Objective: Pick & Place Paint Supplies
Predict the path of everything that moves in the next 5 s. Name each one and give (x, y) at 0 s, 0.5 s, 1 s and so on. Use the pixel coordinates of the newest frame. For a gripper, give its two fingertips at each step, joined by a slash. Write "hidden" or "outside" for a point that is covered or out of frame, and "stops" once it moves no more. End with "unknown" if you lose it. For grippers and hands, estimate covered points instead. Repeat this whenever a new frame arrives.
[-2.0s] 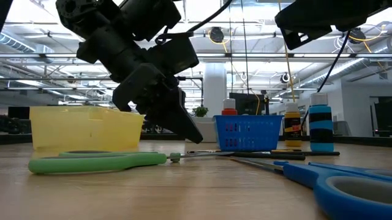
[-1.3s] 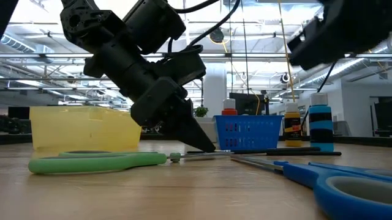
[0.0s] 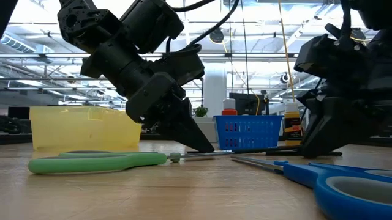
black paintbrush with long silver ferrule: (252, 151) (241, 112) (224, 92) (206, 74) (196, 62) (171, 56) (115, 75) hidden hidden hidden hidden
robot's left gripper: (202, 163)/(202, 163) (217, 38)/(216, 33) (209, 54)/(207, 45) (205, 75)/(203, 63) (201, 71)/(200, 70) (176, 61)/(175, 60) (113, 73)/(114, 72) (98, 108)/(106, 105) (131, 83)/(137, 72) (169, 77)/(171, 64) (205, 141)/(211, 142)
robot's right gripper: (301, 160)/(300, 159) (287, 125)/(286, 125) (262, 97)/(261, 97) (243, 82)/(243, 82) (242, 80)/(242, 80) (269, 31)/(259, 38) (284, 18)/(269, 27) (278, 9)/(265, 19) (317, 109)/(308, 108) (290, 96)/(288, 96) (285, 87)/(284, 87)

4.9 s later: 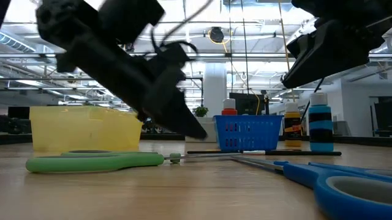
thin black paintbrush with yellow bristles: (244, 152) (244, 152) (244, 152) (244, 152) (244, 152) (247, 154) (249, 154) (254, 152) (262, 152) stops
thick black paintbrush with dark bristles: (289, 153) (289, 153) (289, 153) (289, 153) (289, 153) (288, 153) (290, 154) (291, 154) (302, 156) (307, 156) (306, 156)
teal paint bottle: (320, 123) (320, 123) (320, 123) (320, 123) (320, 123) (320, 123) (320, 123) (320, 123) (320, 123) (312, 122) (304, 126)
robot's left gripper: (203, 136)/(210, 137) (213, 140)/(213, 140) (211, 141)/(212, 142) (212, 144)/(213, 144) (219, 161)/(219, 161) (220, 167)/(220, 167) (238, 135)/(239, 135) (227, 156)/(228, 156) (215, 167)/(216, 168) stops
robot's right gripper: (285, 87)/(284, 87) (288, 87)/(286, 87) (287, 85)/(285, 85) (286, 85)/(285, 85) (287, 85)/(285, 86) (287, 85)/(285, 86) (287, 85)/(285, 86) (286, 85)/(285, 85) (307, 114)/(301, 112) (317, 144)/(307, 139) (320, 152)/(311, 148)

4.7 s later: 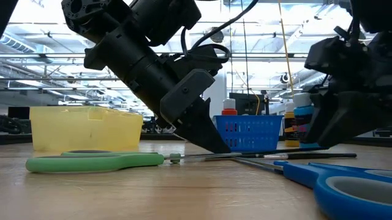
thin black paintbrush with yellow bristles: (265, 153) (265, 153) (265, 153) (265, 153) (265, 153) (263, 153) (256, 140) (247, 123) (237, 101) (225, 78) (205, 59)
teal paint bottle: (306, 122) (302, 129) (298, 135) (293, 141) stops
robot's left gripper: (214, 169)/(215, 170) (215, 169)/(215, 170) (214, 169)/(215, 170) (215, 170)/(215, 170) (214, 170)/(215, 170) (215, 170)/(215, 170) (218, 145)/(219, 145) (245, 77)/(247, 74) (235, 92)/(245, 75) (229, 101)/(239, 88) (237, 84)/(238, 84)
robot's right gripper: (319, 150)/(309, 146) (321, 153)/(312, 149) (311, 136)/(302, 133) (317, 123)/(307, 121) (331, 152)/(321, 150) (321, 158)/(315, 156) (318, 153)/(318, 153) (303, 130)/(303, 130) (294, 119)/(294, 119) (284, 97)/(284, 97) (284, 97)/(282, 97)

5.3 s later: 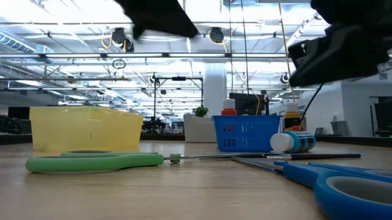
thin black paintbrush with yellow bristles: (175, 28) (92, 79) hidden hidden hidden hidden hidden hidden hidden hidden hidden
teal paint bottle: (294, 142) (294, 142) (294, 142) (294, 142) (293, 142) (292, 135) (279, 80) (256, 11) (246, 2) (241, 6) (237, 13)
robot's left gripper: (196, 33)/(196, 32) (105, 85)/(105, 85) (93, 115)/(101, 114) (103, 115)/(116, 112) (114, 113)/(126, 109) (129, 87)/(139, 78) (148, 74)/(158, 62) outside outside outside (235, 2)/outside
robot's right gripper: (293, 83)/(289, 83) (301, 52)/(296, 54) (298, 43)/(293, 46) (291, 74)/(282, 76) (305, 125)/(291, 118) (310, 155)/(294, 146) (310, 94)/(300, 96) (251, 9)/(247, 18) (240, 5)/(236, 15) (240, 5)/(236, 15) (239, 30)/(233, 46)

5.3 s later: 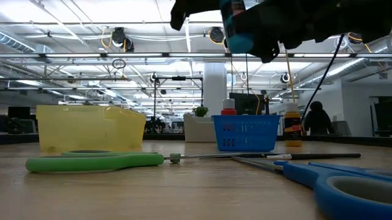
teal paint bottle: (235, 18) (234, 27) (233, 35) (239, 36) (246, 35) (252, 34) (245, 36) (237, 39) (233, 50) (230, 74) (227, 107)
robot's left gripper: outside outside (225, 23)/outside (228, 21)/(232, 5) (219, 22)/(222, 13) (222, 36)/(225, 28) (236, 20)/(239, 11) (239, 10)/outside (226, 20)/(229, 12) (228, 60)/(232, 56) (230, 83)/(234, 80)
robot's right gripper: (228, 26)/(223, 44) (229, 48)/(227, 52) (227, 52)/(225, 56) (227, 52)/(225, 56) (242, 40)/(238, 47) (262, 30)/(257, 41) (245, 46)/(242, 54) (240, 74)/(238, 77) (253, 59)/(249, 64) (260, 55)/(256, 61) (262, 57)/(257, 63)

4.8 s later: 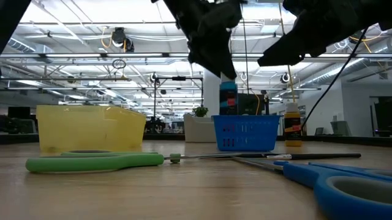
thick black paintbrush with dark bristles: (309, 156) (309, 156) (309, 156) (309, 156) (309, 156) (309, 156) (309, 156) (309, 156) (327, 155) (333, 156) (334, 156)
teal paint bottle: (228, 101) (226, 113) (225, 118) (227, 119) (227, 119) (227, 119) (227, 119) (227, 119) hidden hidden hidden
robot's left gripper: (229, 78)/(233, 75) (227, 93)/(231, 91) (224, 98)/(229, 95) (222, 91)/(234, 81) (215, 12)/outside (272, 47)/(296, 14) (281, 132)/(290, 130) (279, 138)/(280, 138) (276, 166)/(276, 166) (272, 171)/(272, 171) (270, 172)/(271, 172)
robot's right gripper: (261, 56)/(257, 62) (262, 56)/(257, 62) (261, 54)/(256, 61) (261, 54)/(257, 61) (287, 37)/(272, 51) (296, 11)/(274, 28) (295, 17)/(273, 31) (304, 8)/(283, 21) (317, 44)/(296, 51) outside/(356, 126) outside/(369, 164)

